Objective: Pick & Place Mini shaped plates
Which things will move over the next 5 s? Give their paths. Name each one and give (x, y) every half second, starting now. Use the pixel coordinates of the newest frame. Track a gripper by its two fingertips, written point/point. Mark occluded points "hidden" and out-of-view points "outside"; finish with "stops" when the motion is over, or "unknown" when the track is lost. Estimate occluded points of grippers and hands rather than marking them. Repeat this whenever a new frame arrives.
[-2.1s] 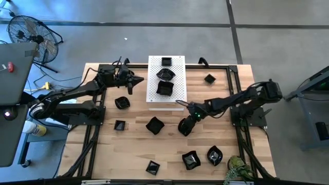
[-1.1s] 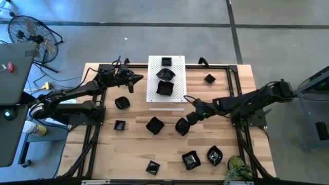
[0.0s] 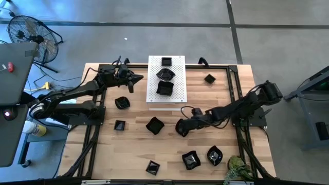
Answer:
black leaf-shaped mini plate: (182, 127) (182, 108) (182, 88) (171, 73) (166, 71) (166, 76) (167, 77) (167, 77) (165, 75) stops
robot's left gripper: (143, 76)/(143, 76) (143, 76)/(143, 76) (143, 75)/(143, 75) (143, 76)/(143, 76) (143, 78)/(143, 78) (143, 78)/(143, 78) (143, 78)/(143, 78) (143, 78)/(143, 78) (143, 79)/(143, 79) (142, 78)/(142, 78) (141, 88)/(141, 88)
robot's right gripper: (187, 127)/(187, 127) (188, 123)/(188, 123) (186, 84)/(187, 84) (174, 62)/(174, 62) (167, 66)/(167, 66) (166, 68)/(166, 67) (170, 66)/(170, 64) (179, 83)/(179, 83) (173, 80)/(173, 80) (174, 76)/(174, 75) (184, 78)/(184, 78)

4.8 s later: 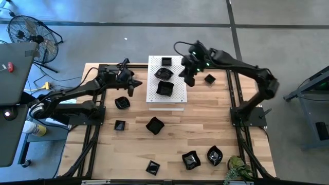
small black square plate: (120, 125) (120, 125) (120, 125) (120, 125) (120, 126) (120, 126) (120, 126) (120, 126) (119, 126) (124, 109) (135, 77)
robot's left gripper: (142, 83)/(142, 83) (135, 103)/(135, 103) (129, 113)/(129, 116) (123, 116)/(124, 120) (123, 119)/(124, 122) (123, 120)/(124, 123) (124, 119)/(124, 123) (124, 122)/(124, 122) (123, 122)/(123, 122) (127, 104)/(127, 104) (133, 69)/(133, 69)
robot's right gripper: (179, 76)/(179, 76) (189, 78)/(189, 78) stops

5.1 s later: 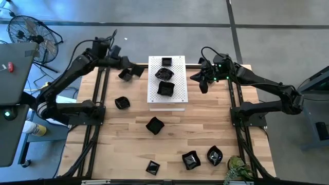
small black square plate: (137, 70) (154, 53) (164, 55) (165, 57) (166, 59) (167, 61) stops
robot's left gripper: (135, 64)/(135, 64) (151, 49)/(151, 49) (159, 52)/(159, 52) (161, 53)/(161, 53) (162, 56)/(162, 56) (162, 56)/(163, 56) (162, 54)/(163, 54) (163, 55)/(163, 55) (164, 53)/(164, 53) (167, 57)/(167, 57) (174, 69)/(174, 69)
robot's right gripper: (190, 78)/(190, 78) (190, 78)/(190, 78) (190, 77)/(190, 77) (190, 77)/(190, 77) (189, 77)/(189, 77) (189, 77)/(189, 77) (189, 77)/(189, 77) (190, 73)/(190, 72) (189, 69)/(189, 69) (189, 68)/(189, 67) (185, 75)/(185, 75)

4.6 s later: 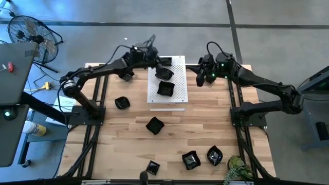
black wavy square plate: (191, 160) (191, 160) (191, 160) (191, 160) (191, 160) (191, 160) (189, 160) (185, 160) (183, 156) (183, 146) (178, 132)
robot's left gripper: (169, 60)/(169, 60) (173, 69)/(173, 69) (157, 78)/(157, 78) (151, 85)/(151, 85) (150, 84)/(150, 84) (150, 85)/(150, 85) (150, 86)/(150, 86) (150, 86)/(150, 86) (150, 86)/(150, 86) (150, 86)/(150, 86) (149, 84)/(149, 84)
robot's right gripper: (189, 68)/(189, 68) (185, 78)/(185, 78) (188, 93)/(188, 93) (195, 122)/(195, 119) (192, 149)/(192, 146) (191, 154)/(190, 150) (190, 153)/(190, 153) (188, 154)/(188, 154) (187, 150)/(187, 150) (188, 139)/(188, 139) (185, 126)/(185, 126)

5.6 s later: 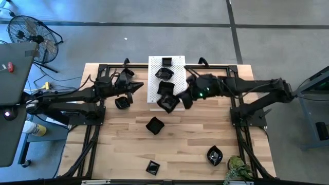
black wavy square plate: (168, 102) (165, 91) (167, 85) (166, 87) (166, 88) stops
robot's right gripper: (176, 96)/(176, 96) (170, 84)/(171, 84) (172, 77)/(172, 77) (169, 79)/(169, 79) (169, 78)/(170, 76) (170, 85)/(170, 84) (187, 88)/(187, 88) (205, 79)/(206, 79) (209, 77)/(213, 78) (210, 79)/(214, 81) (211, 82)/(212, 83)

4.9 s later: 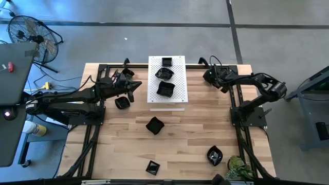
small black square plate: (210, 79) (207, 73) (204, 61) (191, 48) (198, 60) (206, 79) (203, 80) (197, 74) (190, 71) (189, 73) (188, 76)
robot's left gripper: (142, 82)/(142, 82) (141, 81)/(141, 81) (141, 80)/(141, 80) (141, 80)/(141, 80) (141, 80)/(141, 80) (141, 80)/(141, 80) (140, 79)/(140, 79) (139, 77)/(139, 77) stops
robot's right gripper: (210, 81)/(213, 83) (211, 80)/(212, 80) (211, 63)/(212, 63) (190, 47)/(191, 48) (198, 57)/(198, 57) (201, 77)/(201, 77) (197, 80)/(197, 80) (190, 75)/(192, 76) (186, 74)/(188, 75) (186, 76)/(187, 76) (184, 76)/(184, 76)

